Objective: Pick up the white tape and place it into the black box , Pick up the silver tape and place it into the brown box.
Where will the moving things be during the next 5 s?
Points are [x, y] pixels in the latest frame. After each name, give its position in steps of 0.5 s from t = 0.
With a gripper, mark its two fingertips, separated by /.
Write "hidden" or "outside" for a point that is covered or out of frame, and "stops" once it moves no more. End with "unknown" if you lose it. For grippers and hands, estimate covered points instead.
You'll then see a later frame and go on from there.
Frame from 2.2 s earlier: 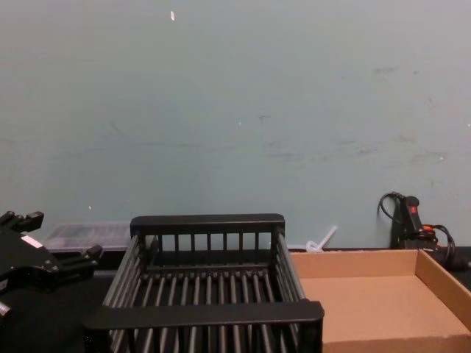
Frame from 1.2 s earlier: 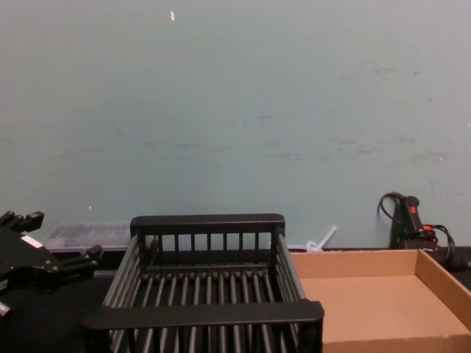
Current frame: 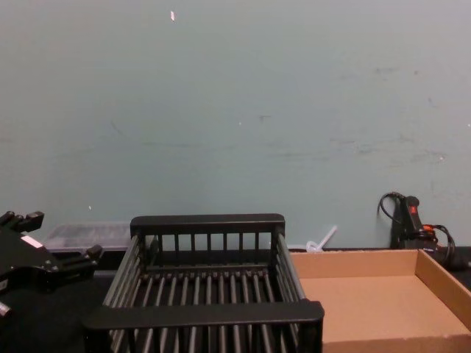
white tape roll: hidden hidden hidden [455, 344] [400, 287] [338, 265] [284, 252] [256, 251] [253, 275] [250, 311] [249, 331]
right gripper: outside outside outside [466, 321]/[470, 315] [414, 263]/[420, 256] [352, 243]/[359, 236] [298, 231]/[306, 224] [272, 230]/[279, 223] [270, 231]/[280, 222] [264, 236]/[286, 219] [255, 240]/[294, 215]

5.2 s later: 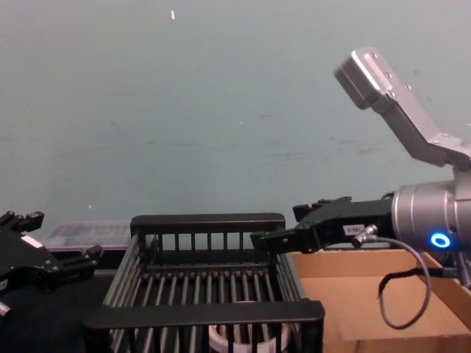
right gripper: [254, 240]/[296, 213] [298, 261]/[339, 231] [342, 281]/[383, 248] [405, 334]/[440, 319] outside outside outside outside outside outside outside

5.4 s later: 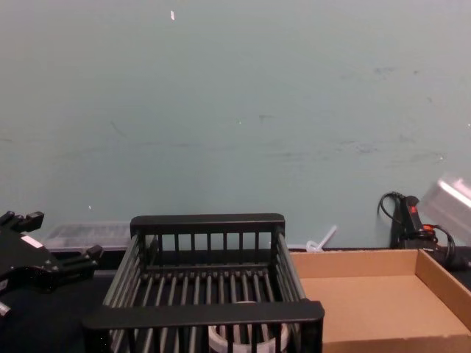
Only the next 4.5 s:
silver tape roll: hidden hidden [389, 312] [397, 299] [397, 300] [398, 312] [399, 324] stops
right gripper: outside outside [388, 296]/[400, 286] [397, 286]/[408, 277] [395, 286]/[409, 275] [388, 290]/[415, 271] [381, 295]/[422, 268] [383, 261]/[433, 233] [389, 249]/[444, 220] [392, 257]/[448, 227]

